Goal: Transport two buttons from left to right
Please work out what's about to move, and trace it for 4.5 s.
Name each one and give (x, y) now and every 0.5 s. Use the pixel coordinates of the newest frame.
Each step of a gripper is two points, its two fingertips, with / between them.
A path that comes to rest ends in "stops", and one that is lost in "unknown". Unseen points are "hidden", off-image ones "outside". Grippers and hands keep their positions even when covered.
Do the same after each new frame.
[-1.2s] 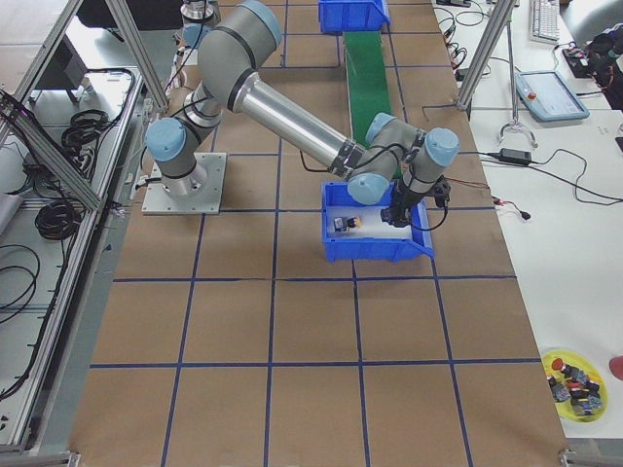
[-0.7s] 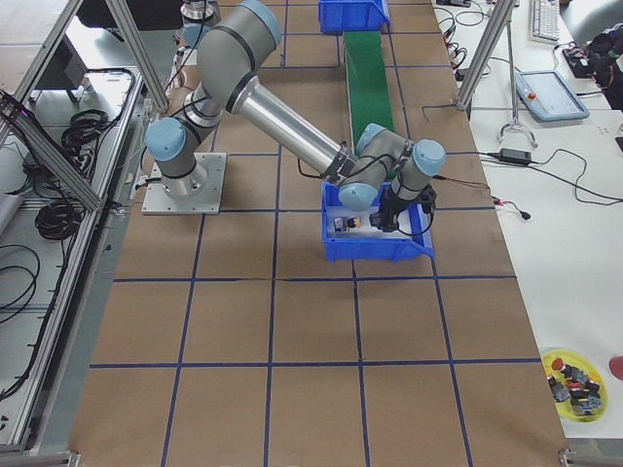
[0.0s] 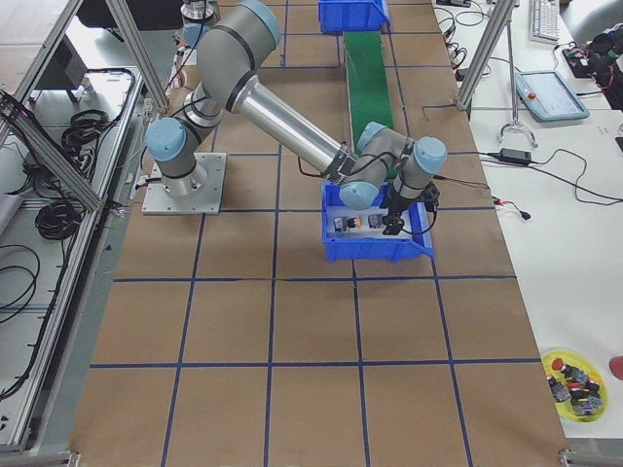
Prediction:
robot's right gripper: (383, 211)/(386, 233) (392, 189)/(396, 215) (395, 112)/(394, 139) (361, 68)/(364, 92) (333, 68)/(335, 89) (335, 68)/(335, 88) stops

